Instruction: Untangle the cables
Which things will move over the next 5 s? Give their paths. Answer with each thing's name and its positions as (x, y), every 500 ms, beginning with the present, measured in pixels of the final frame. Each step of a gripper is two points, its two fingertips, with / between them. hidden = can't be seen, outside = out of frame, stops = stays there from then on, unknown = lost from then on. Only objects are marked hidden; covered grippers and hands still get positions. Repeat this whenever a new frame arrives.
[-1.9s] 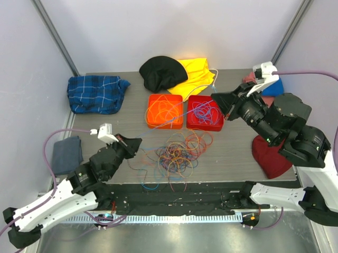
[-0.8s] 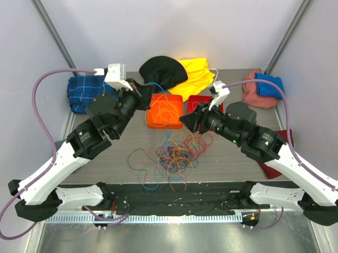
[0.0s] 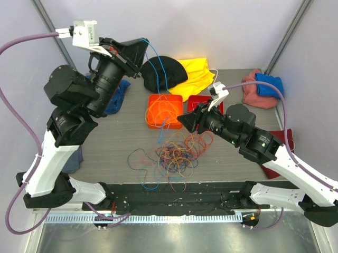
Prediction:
blue cable: (161, 100) (163, 99) (163, 100) (162, 106) (162, 110) (167, 110) (168, 109) (167, 110) (172, 107) (183, 108) (191, 110)
robot's left gripper: (146, 39)/(146, 39) (151, 41)/(151, 41) (156, 44)/(156, 44) (163, 52)/(163, 52) (162, 54)/(163, 54) (164, 56)/(164, 56) (165, 57)/(165, 57) (166, 63)/(166, 63) (159, 74)/(160, 74) (138, 111)/(158, 112) (140, 114)/(155, 121)
robot's right gripper: (178, 117)/(184, 114) (174, 115)/(182, 112) (169, 117)/(179, 110) (169, 111)/(176, 107) (163, 115)/(170, 109) (173, 117)/(180, 110) (171, 114)/(179, 107) (169, 111)/(176, 106) (182, 104)/(182, 104) (204, 85)/(204, 85) (198, 88)/(198, 88)

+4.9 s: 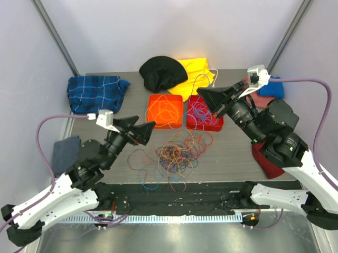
blue cable: (191, 110) (191, 109) (191, 110) (192, 110) (195, 105) (206, 96) (209, 78) (210, 58) (213, 61) (216, 64) (211, 75)
robot's left gripper: (138, 116)/(154, 121) (163, 117)/(177, 128) (172, 116)/(190, 127) (168, 116)/(187, 123) (151, 131)/(168, 134) (138, 146)/(154, 146) (132, 148)/(149, 147) (135, 151)/(150, 150) stops
robot's right gripper: (199, 88)/(199, 88) (196, 89)/(196, 89) (194, 91)/(194, 91) (193, 92)/(193, 92) (202, 87)/(202, 87) (216, 74)/(216, 74) (214, 47)/(214, 47) (228, 14)/(228, 14) (225, 7)/(225, 7) (235, 8)/(235, 8) (229, 16)/(229, 16)

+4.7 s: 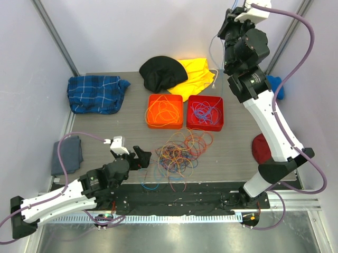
blue cable: (218, 66) (207, 83) (208, 96) (204, 108) (202, 110) stops
robot's left gripper: (135, 153)/(150, 152) (135, 153)/(150, 152) (135, 154)/(150, 153) (136, 155)/(151, 154) (137, 155)/(152, 154) (137, 155)/(152, 154) (136, 154)/(152, 154) (133, 149)/(150, 147) (138, 148)/(156, 148) (130, 159)/(148, 157) (128, 160)/(146, 157)
robot's right gripper: (230, 10)/(230, 10) (222, 36)/(222, 36) (220, 60)/(220, 60) (216, 94)/(216, 94) (210, 110)/(210, 110) (210, 115)/(218, 117) (212, 113)/(220, 115) (183, 144)/(189, 142) (184, 162)/(189, 160) (175, 171)/(180, 168) (167, 149)/(172, 146)

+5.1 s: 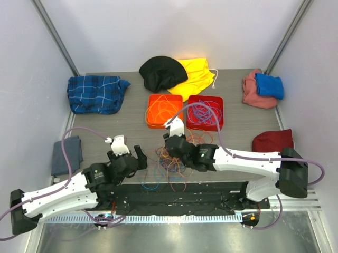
yellow cable: (181, 145) (181, 145) (181, 145) (181, 145) (181, 145) (181, 145) (178, 144) (172, 135) (166, 120) (157, 92) (160, 89)
red cable: (196, 143) (196, 143) (196, 143) (196, 143) (196, 143) (196, 143) (196, 143) (196, 144) (194, 144) (191, 147) (191, 147)
robot's left gripper: (128, 160)/(146, 156) (136, 155)/(154, 153) (137, 154)/(155, 152) (140, 150)/(153, 148) (154, 143)/(167, 141) (159, 145)/(168, 145) (161, 145)/(162, 145) (146, 113)/(146, 113) (135, 82)/(135, 82) (125, 30)/(126, 30) (131, 34)/(131, 34)
robot's right gripper: (169, 143)/(174, 140) (173, 142)/(178, 140) (167, 151)/(176, 147) (172, 142)/(181, 140) (190, 138)/(199, 137) (193, 141)/(202, 140) (193, 141)/(202, 140) (191, 141)/(200, 140) (191, 141)/(200, 140) (179, 141)/(189, 138) (172, 125)/(186, 122)

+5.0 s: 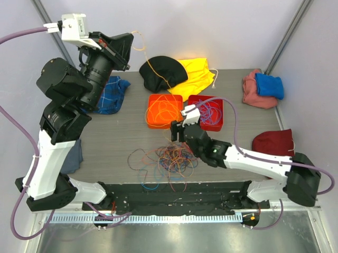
yellow cable: (160, 89) (161, 89) (161, 92) (163, 98) (163, 100) (164, 101) (163, 97) (164, 102) (165, 110) stops
robot's left gripper: (131, 34)/(131, 34) (129, 43)/(129, 43) (127, 64)/(127, 64) (146, 94)/(147, 94) (159, 97)/(160, 97) (149, 90)/(150, 90) (150, 89)/(150, 89) (151, 91)/(151, 91) (151, 101)/(151, 101) (153, 110)/(153, 110) (141, 113)/(141, 113)
robot's right gripper: (172, 127)/(186, 122) (179, 111)/(181, 111) (191, 70)/(191, 70) (185, 86)/(185, 86) (178, 91)/(178, 91) (174, 87)/(174, 87) (173, 77)/(173, 77) (175, 94)/(175, 94) (177, 107)/(184, 106) (182, 108)/(190, 107) (186, 112)/(194, 111)

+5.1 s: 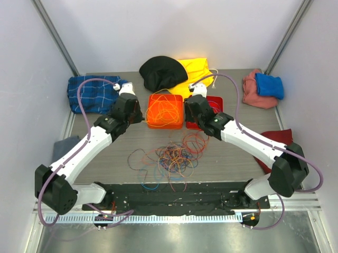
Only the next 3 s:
orange tray: (165, 111) (165, 111) (165, 111) (164, 111) (157, 112) stops
robot's left gripper: (141, 113)/(141, 113) (151, 124)/(151, 124) (162, 98)/(162, 98) (156, 111)/(156, 111) (144, 104)/(162, 101) (133, 108)/(151, 103) (128, 121)/(142, 114)
robot's right gripper: (187, 112)/(194, 111) (188, 111)/(196, 110) (191, 115)/(198, 114) (192, 119)/(199, 118) (189, 119)/(196, 118) (192, 125)/(196, 124) (197, 120)/(198, 120)

